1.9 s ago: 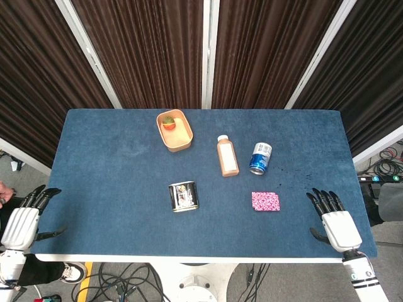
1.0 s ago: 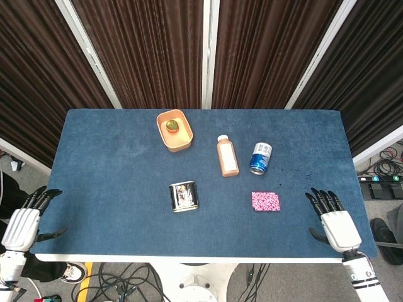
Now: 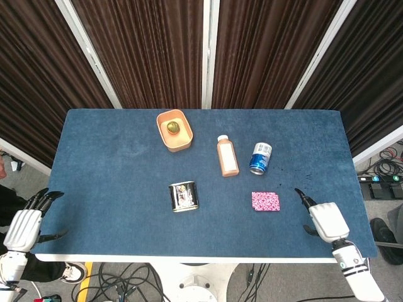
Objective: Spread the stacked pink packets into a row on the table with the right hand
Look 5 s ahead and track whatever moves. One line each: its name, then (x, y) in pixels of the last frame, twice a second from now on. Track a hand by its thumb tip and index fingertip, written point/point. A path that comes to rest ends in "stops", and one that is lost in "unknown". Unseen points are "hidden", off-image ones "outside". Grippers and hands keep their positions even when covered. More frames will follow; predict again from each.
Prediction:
pink patterned packet: (266, 201) (266, 201) (266, 201) (266, 201) (266, 201) (266, 201) (266, 201) (266, 201) (266, 201) (265, 200) (246, 201)
pink patterned packet: (266, 201) (266, 201) (266, 201) (266, 201) (266, 201) (266, 201) (266, 201) (266, 201) (266, 201) (265, 200) (246, 201)
right robot hand: (303, 225)/(295, 189) (284, 219)/(273, 185) (271, 213)/(263, 187) (267, 212)/(258, 187) (267, 211)/(259, 187) (266, 211)/(259, 189) (266, 210)/(259, 189) (266, 210)/(259, 189) (267, 210)/(259, 189) (265, 210)/(259, 188) (249, 210)/(240, 189)

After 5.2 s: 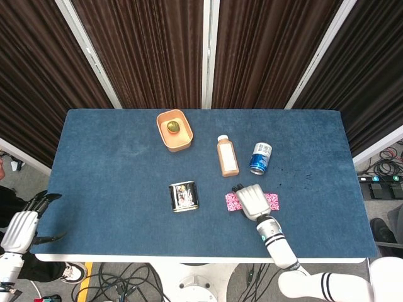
pink patterned packet: (239, 201) (219, 201) stops
pink patterned packet: (239, 201) (230, 201) stops
pink patterned packet: (266, 202) (266, 202) (266, 202) (266, 202) (266, 202) (266, 202) (266, 203) (267, 203) (268, 201) (275, 200) (297, 202)
right robot hand: (242, 211)/(232, 189) (234, 211)/(223, 189) (234, 212)/(223, 190) (241, 210)/(228, 184) (263, 211)/(251, 185) (268, 212)/(258, 188) (267, 212)/(258, 189) (267, 212)/(258, 190) (268, 211)/(260, 188) (275, 210)/(267, 186) (296, 213)/(291, 189)

